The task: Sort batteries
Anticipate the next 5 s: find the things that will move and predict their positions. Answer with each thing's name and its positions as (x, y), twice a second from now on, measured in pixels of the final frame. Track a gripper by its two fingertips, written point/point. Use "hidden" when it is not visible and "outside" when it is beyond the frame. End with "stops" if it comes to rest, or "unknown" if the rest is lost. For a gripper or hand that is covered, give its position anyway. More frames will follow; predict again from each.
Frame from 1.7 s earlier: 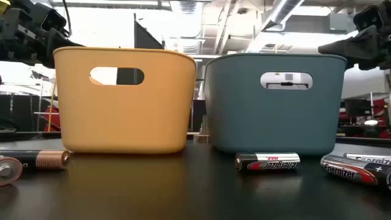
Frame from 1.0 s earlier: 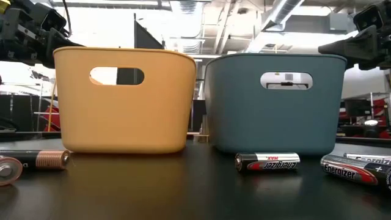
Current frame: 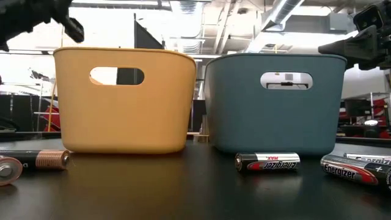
left gripper: (81, 42)/(77, 37) outside outside outside outside outside outside outside outside outside (3, 147)/(0, 152)
right gripper: (318, 48)/(320, 52) (326, 30)/(328, 35) (334, 12)/(337, 18) (324, 15)/(328, 19) (315, 17)/(319, 20) (307, 16)/(311, 20) (303, 13)/(307, 16) outside outside outside outside

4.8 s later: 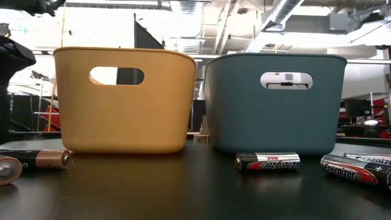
black and copper Duracell battery: (32, 159) (32, 159) (32, 159) (32, 159) (33, 159) (35, 159) (36, 158) (39, 157) (49, 156) (57, 154) (58, 154)
left gripper: (2, 145)/(0, 150) (3, 150)/(0, 155) (4, 155)/(0, 161) (4, 158)/(0, 164) (1, 158)/(0, 162) (0, 157)/(0, 161) outside outside (131, 55)/(123, 56) outside (68, 29)/(61, 34)

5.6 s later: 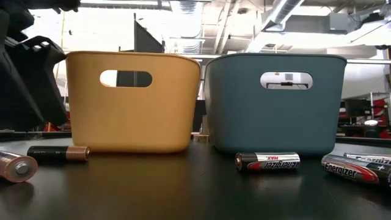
black and copper Duracell battery: (58, 154) (58, 154) (59, 154) (62, 154) (62, 155) (64, 123) (73, 59) hidden hidden hidden hidden
left gripper: (64, 125)/(40, 127) (51, 146)/(27, 153) (53, 152)/(27, 159) (53, 155)/(39, 160) (51, 156)/(40, 161) (50, 125)/(39, 130) (58, 61)/(47, 66) (94, 44)/(86, 48) (138, 40)/(133, 43) (108, 64)/(87, 67) (79, 88)/(42, 91)

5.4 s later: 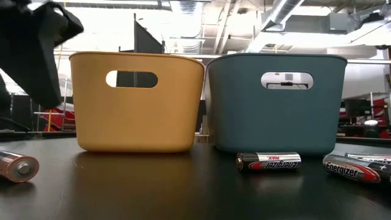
black and copper Duracell battery: (10, 166) (11, 166) (15, 166) (29, 160) (40, 146) hidden hidden hidden (149, 24) hidden hidden
left gripper: (55, 108)/(6, 110) (41, 140)/(3, 145) (29, 167)/(1, 174) (28, 165)/(8, 173) (35, 153)/(11, 161) outside outside outside (145, 26)/(140, 30) (145, 64)/(138, 66) (153, 5)/(115, 2)

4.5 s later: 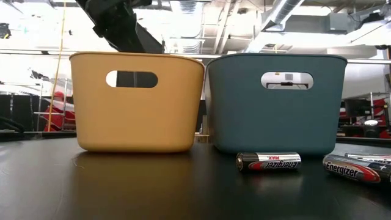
silver and black Energizer battery: (373, 161) (373, 161) (373, 161) (373, 161) (373, 161) (373, 162) (376, 163) (381, 162) (372, 107) (304, 5) hidden
left gripper: (145, 64)/(138, 66) (153, 5)/(115, 2) outside outside outside outside outside outside outside outside outside
right gripper: outside outside outside outside (372, 158)/(390, 165) (381, 161)/(390, 167) (384, 163)/(390, 168) (390, 161)/(390, 166) (380, 106)/(390, 111) (302, 21)/(314, 19) (267, 46)/(272, 48)

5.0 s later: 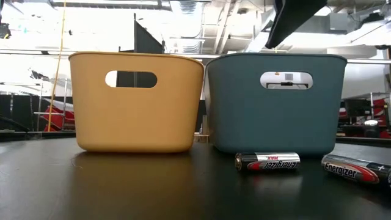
silver and black Energizer battery: (358, 170) (358, 170) (358, 170) (358, 170) (359, 170) (364, 168) (368, 169) (370, 168) (366, 160) (363, 153) (360, 149)
right gripper: (267, 46)/(272, 48) (293, 75)/(300, 78) (320, 103)/(328, 108) (346, 131)/(357, 138) (349, 158)/(350, 173) (351, 167)/(351, 178) (355, 167)/(355, 177) (356, 166)/(357, 176) (352, 159)/(354, 168) (347, 151)/(350, 160) (345, 147)/(348, 155)

